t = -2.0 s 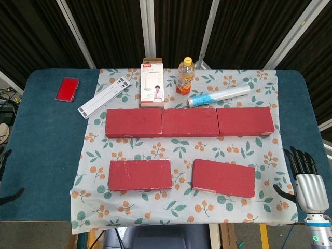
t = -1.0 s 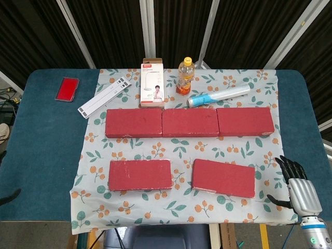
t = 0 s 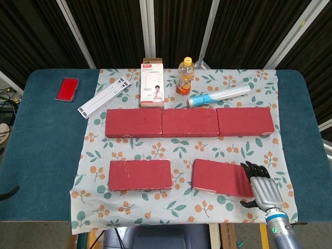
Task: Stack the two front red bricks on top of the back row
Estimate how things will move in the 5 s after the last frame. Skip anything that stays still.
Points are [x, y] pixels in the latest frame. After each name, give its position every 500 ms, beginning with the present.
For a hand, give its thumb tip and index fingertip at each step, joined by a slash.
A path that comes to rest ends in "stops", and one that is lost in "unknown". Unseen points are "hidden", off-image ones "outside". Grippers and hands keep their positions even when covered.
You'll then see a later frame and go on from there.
red brick: [224, 178] [224, 178] [224, 178] [224, 177] [223, 175] [222, 165] [222, 143] [214, 123] [206, 115] [207, 114] [214, 112]
right robot hand: [241, 202]/[241, 164] [229, 198]/[229, 162] [221, 196]/[220, 161] [217, 193]/[216, 158] [217, 191]/[215, 156] [216, 181]/[214, 147] [216, 159]/[213, 124] [208, 138]/[204, 104] [200, 129]/[196, 97] [202, 128]/[197, 97] [209, 125]/[204, 95]

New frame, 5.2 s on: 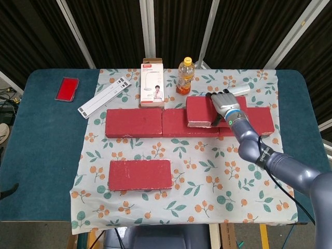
red brick: [217, 112] [216, 113] [216, 115] [217, 117] stops
left robot hand: [18, 184]/[2, 146] [19, 183]/[4, 146] [20, 183]/[5, 146] [20, 183]/[6, 147] [21, 183]/[7, 147] [21, 183]/[7, 147] [22, 183]/[8, 147] [21, 183]/[7, 147] [21, 182]/[6, 146] [21, 180]/[6, 144] [29, 175]/[16, 137]
right robot hand: [213, 125]/[207, 94] [212, 126]/[206, 96] [211, 128]/[206, 97] [212, 130]/[207, 100] [212, 131]/[207, 101] [214, 132]/[208, 102] [214, 131]/[209, 101] [215, 131]/[209, 101] [213, 129]/[208, 95] [226, 137]/[225, 99] [259, 168]/[268, 129]

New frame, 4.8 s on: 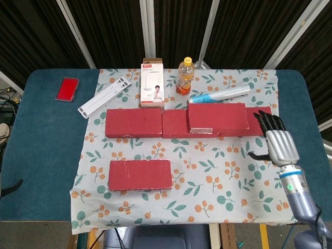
left robot hand: [22, 179]/[7, 143] [40, 168]/[31, 128] [72, 173]/[77, 133] [96, 173]/[108, 136] [114, 185]/[129, 149] [124, 195]/[136, 159] [129, 192]/[138, 156] [133, 190]/[141, 154] [134, 190]/[142, 155] stops
right robot hand: [248, 153]/[254, 114] [274, 190]/[288, 153] [279, 186]/[287, 150] [272, 185]/[280, 149] [274, 184]/[282, 149] [274, 184]/[284, 148] [275, 184]/[286, 148] [277, 183]/[289, 147] stops

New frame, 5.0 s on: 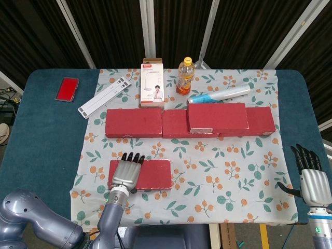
red brick: [140, 175] [140, 174] [139, 168] [142, 146] [145, 122] [150, 113] [157, 115] [160, 118] [160, 119] stops
left robot hand: [136, 190]/[144, 156] [135, 190]/[143, 156] [134, 184]/[143, 151] [136, 163]/[145, 128] [140, 139]/[148, 104] [145, 127]/[153, 94] [152, 129]/[159, 97] [155, 131]/[162, 100] [156, 132]/[163, 100] stops
right robot hand: [278, 182]/[291, 146] [278, 182]/[291, 146] [278, 182]/[291, 146] [279, 181]/[293, 145] [283, 180]/[298, 145] [287, 179]/[302, 145] stops

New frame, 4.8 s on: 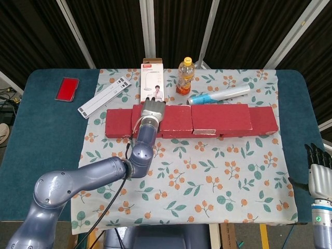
left robot hand: [158, 133]/[165, 102] [157, 133]/[163, 101] [157, 132]/[163, 99] [157, 130]/[164, 97] [148, 126]/[153, 91] [118, 124]/[121, 87] [110, 136]/[115, 102] [120, 141]/[126, 108] [126, 142]/[133, 109] [119, 141]/[126, 107] [94, 142]/[97, 105]
right robot hand: [289, 178]/[305, 144] [288, 178]/[305, 145] [288, 179]/[304, 145] [289, 179]/[305, 145] [289, 179]/[305, 145] [287, 180]/[303, 145] [286, 180]/[301, 146] [286, 180]/[301, 146] [286, 180]/[302, 146] [285, 180]/[301, 146] [283, 180]/[297, 146]

